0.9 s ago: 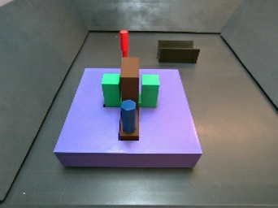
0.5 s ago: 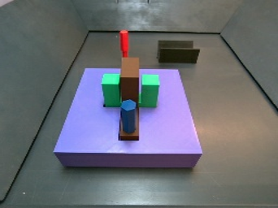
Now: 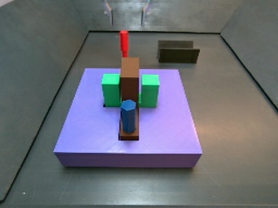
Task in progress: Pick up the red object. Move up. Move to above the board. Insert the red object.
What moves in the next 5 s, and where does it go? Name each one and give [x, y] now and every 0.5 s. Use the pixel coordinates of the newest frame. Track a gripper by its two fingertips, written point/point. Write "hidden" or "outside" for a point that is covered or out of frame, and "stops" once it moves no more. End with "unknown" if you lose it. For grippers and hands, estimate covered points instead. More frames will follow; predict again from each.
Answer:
red cylindrical peg: [124, 46] [124, 46] [124, 46] [123, 46] [119, 44] [117, 43] [115, 36] [113, 18] [110, 1] hidden hidden
robot gripper: [112, 25]/[142, 26] [108, 38]/[138, 39] [106, 42]/[135, 43] [109, 44]/[130, 45] [114, 42]/[124, 43] [112, 42]/[122, 42] [111, 42]/[120, 42] outside outside outside outside

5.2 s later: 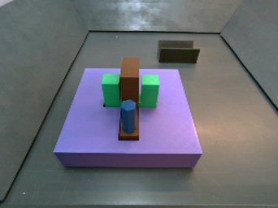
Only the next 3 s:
red cylindrical peg: hidden hidden [133, 11] [132, 27] [131, 43] [131, 52] [132, 56]
robot gripper: outside outside outside outside [124, 47]/[137, 48] [125, 50]/[138, 51] [126, 53]/[139, 54]

